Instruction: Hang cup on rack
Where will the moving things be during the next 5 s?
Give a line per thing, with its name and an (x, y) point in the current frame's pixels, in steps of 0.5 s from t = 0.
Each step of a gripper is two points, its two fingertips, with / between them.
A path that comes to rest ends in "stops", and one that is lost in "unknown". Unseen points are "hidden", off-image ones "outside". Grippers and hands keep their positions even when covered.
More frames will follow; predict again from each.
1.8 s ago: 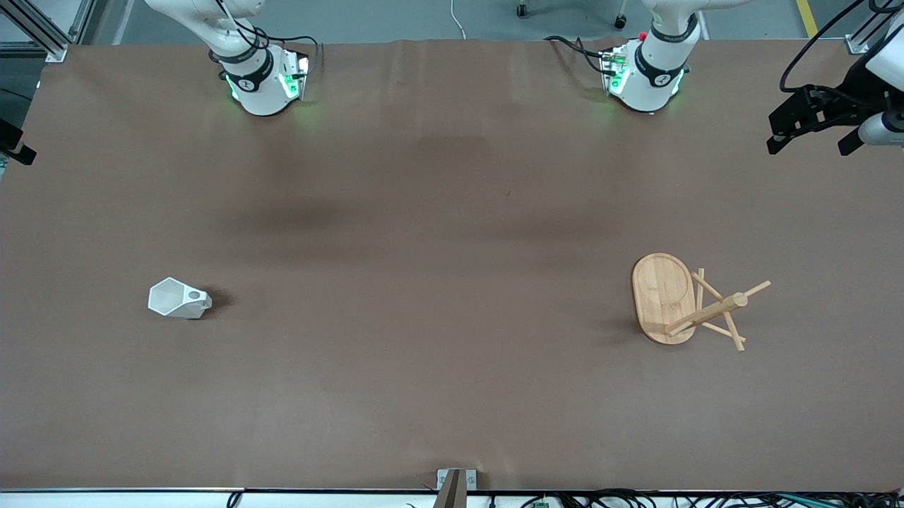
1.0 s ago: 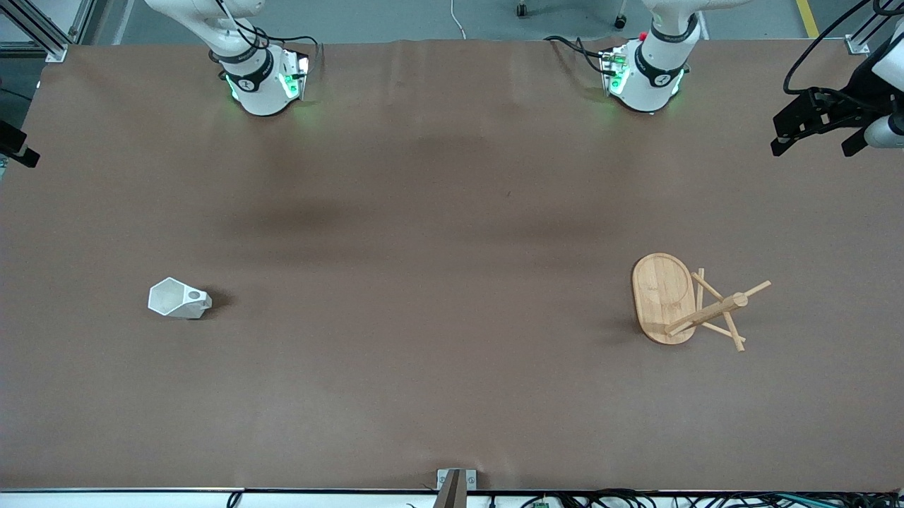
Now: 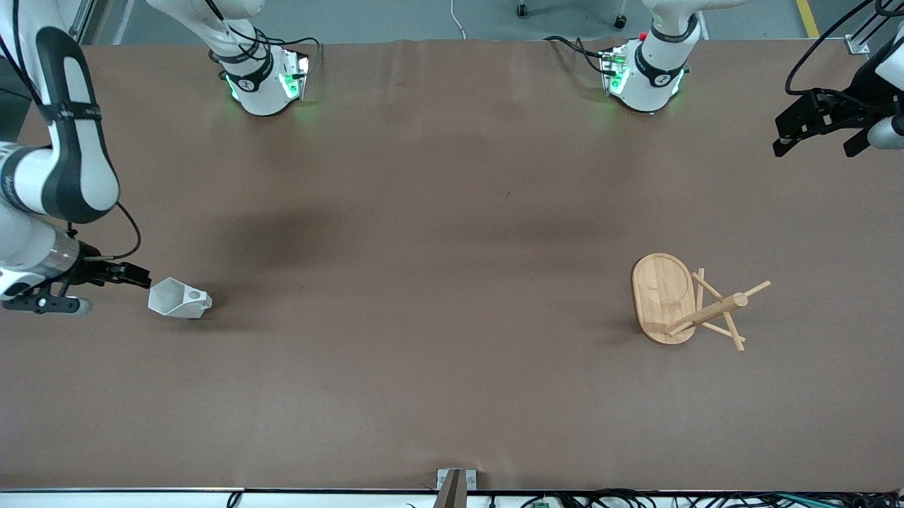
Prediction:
white faceted cup: (178, 298) (178, 298) (178, 298) (178, 298) (200, 288) (243, 269) (285, 249) (327, 230) (368, 211) (409, 192) (435, 179)
robot's left gripper: (779, 151)/(845, 151) (778, 151)/(844, 151) (776, 151)/(842, 151) (763, 160)/(827, 161) (750, 158)/(814, 161) (739, 156)/(803, 161) (686, 143)/(748, 155) (590, 119)/(644, 146) (496, 92)/(536, 131) (460, 121)/(489, 162) (445, 137)/(466, 180)
robot's right gripper: (106, 280)/(148, 282) (137, 292)/(175, 294) (148, 295)/(176, 297) (153, 298)/(170, 300) (157, 302)/(159, 302) (161, 284)/(163, 284) (247, 257)/(249, 257) (333, 234)/(334, 234) (409, 207)/(409, 207) (427, 191)/(427, 190) (430, 183)/(430, 183)

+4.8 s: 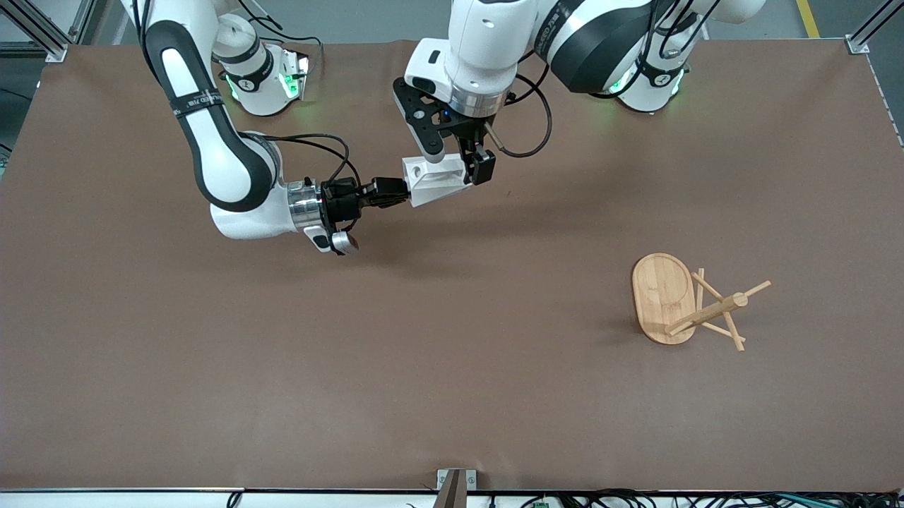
white faceted cup: (435, 179) (434, 177) (434, 175) (436, 177) (449, 184) (484, 199) (519, 214) (558, 223) (598, 232) (638, 241) (649, 247)
robot's left gripper: (446, 136)/(469, 178) (447, 141)/(463, 184) (448, 145)/(462, 188) (450, 152)/(460, 185) (458, 162)/(469, 194) (476, 171)/(489, 203) (528, 184)/(554, 214) (603, 210)/(640, 234) (623, 201)/(659, 220) (639, 208)/(672, 223) (640, 215)/(671, 230)
robot's right gripper: (429, 185)/(429, 184) (430, 181)/(430, 181) (430, 180)/(430, 179) (429, 179)/(429, 179) (427, 178)/(426, 170) (341, 206)/(343, 196) (238, 232)/(259, 224) (99, 238)/(145, 235) (3, 173)/(61, 180) outside/(52, 158) outside/(55, 158)

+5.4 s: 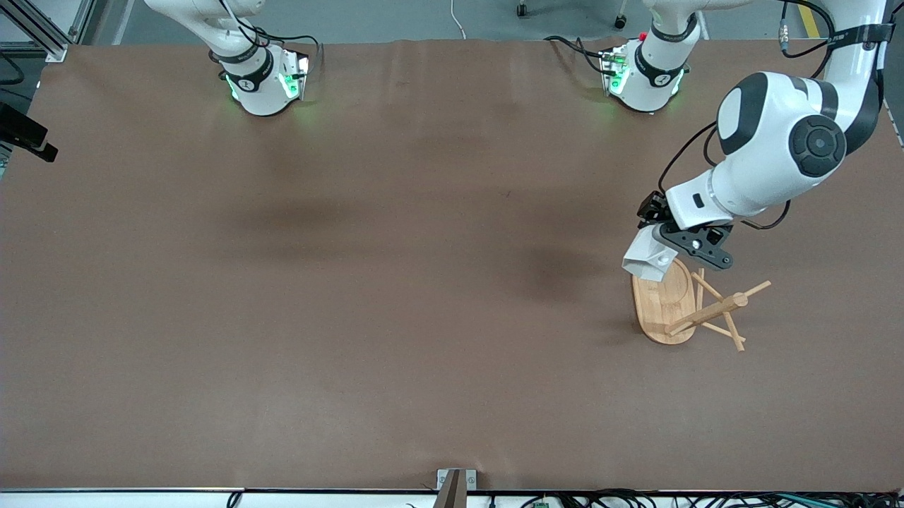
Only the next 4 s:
white faceted cup: (651, 253) (663, 263) (675, 273) (684, 282) (687, 291) (690, 300) stops
robot's left gripper: (644, 224)/(674, 240) (656, 238)/(686, 255) (664, 245)/(694, 262) (680, 252)/(709, 268) (687, 259)/(722, 278) (698, 253)/(746, 266) (726, 201)/(781, 213) (753, 145)/(816, 151) (753, 150)/(817, 151)

